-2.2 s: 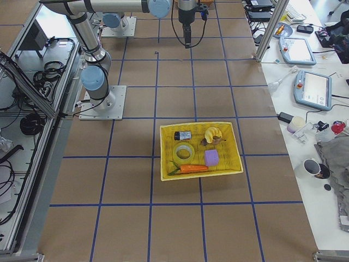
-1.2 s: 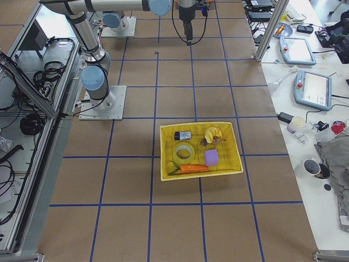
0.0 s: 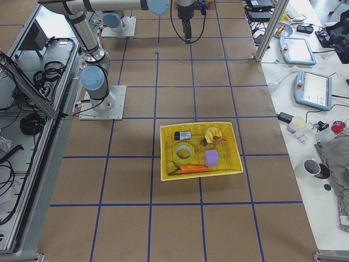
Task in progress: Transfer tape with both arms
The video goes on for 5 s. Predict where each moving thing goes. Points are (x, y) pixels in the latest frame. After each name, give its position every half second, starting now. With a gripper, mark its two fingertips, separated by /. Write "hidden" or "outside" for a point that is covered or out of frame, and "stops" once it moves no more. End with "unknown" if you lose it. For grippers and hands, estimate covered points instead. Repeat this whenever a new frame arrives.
robot's right gripper: (186, 33)/(188, 44) (185, 33)/(188, 44) (186, 33)/(188, 44) (186, 35)/(188, 45) (190, 48)/(192, 59) (191, 77)/(196, 91) (187, 115)/(194, 130) (180, 134)/(185, 148) (175, 140)/(180, 154) (172, 142)/(177, 156) (172, 142)/(178, 156)

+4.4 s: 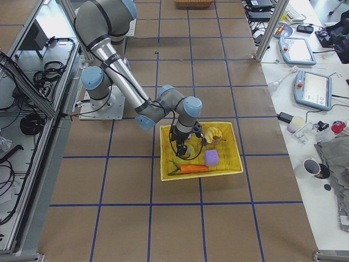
yellow tape roll: (184, 153) (184, 153) (184, 153) (184, 153) (183, 154) (183, 155) (183, 153) (186, 139) (199, 94) (203, 69) (202, 61)
robot's right gripper: (172, 142)/(177, 156) (172, 142)/(177, 156) (172, 143)/(178, 156) (173, 142)/(180, 155) (176, 141)/(183, 154) (178, 145)/(181, 151) (176, 144)/(178, 147) (181, 131)/(182, 135) (200, 86)/(200, 88) (203, 60)/(203, 62) (206, 52)/(205, 54)

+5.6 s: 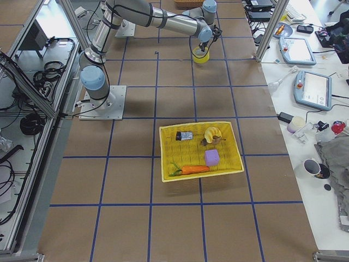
yellow tape roll: (201, 55) (200, 56) (200, 57) (200, 57) (200, 57) (200, 57) (200, 55) (203, 46) hidden hidden hidden
robot's left gripper: outside outside outside (192, 4)/(194, 11) (196, 29)/(198, 37) (200, 44)/(201, 51) (199, 50)/(200, 55) (201, 49)/(201, 51) (206, 21)/(206, 23) outside outside
robot's right gripper: (204, 50)/(202, 52) (205, 47)/(200, 53) (213, 41)/(209, 50) (205, 43)/(205, 53) (196, 38)/(197, 49) (193, 36)/(194, 46) (192, 36)/(194, 46) (191, 37)/(195, 47) (191, 35)/(192, 46) stops

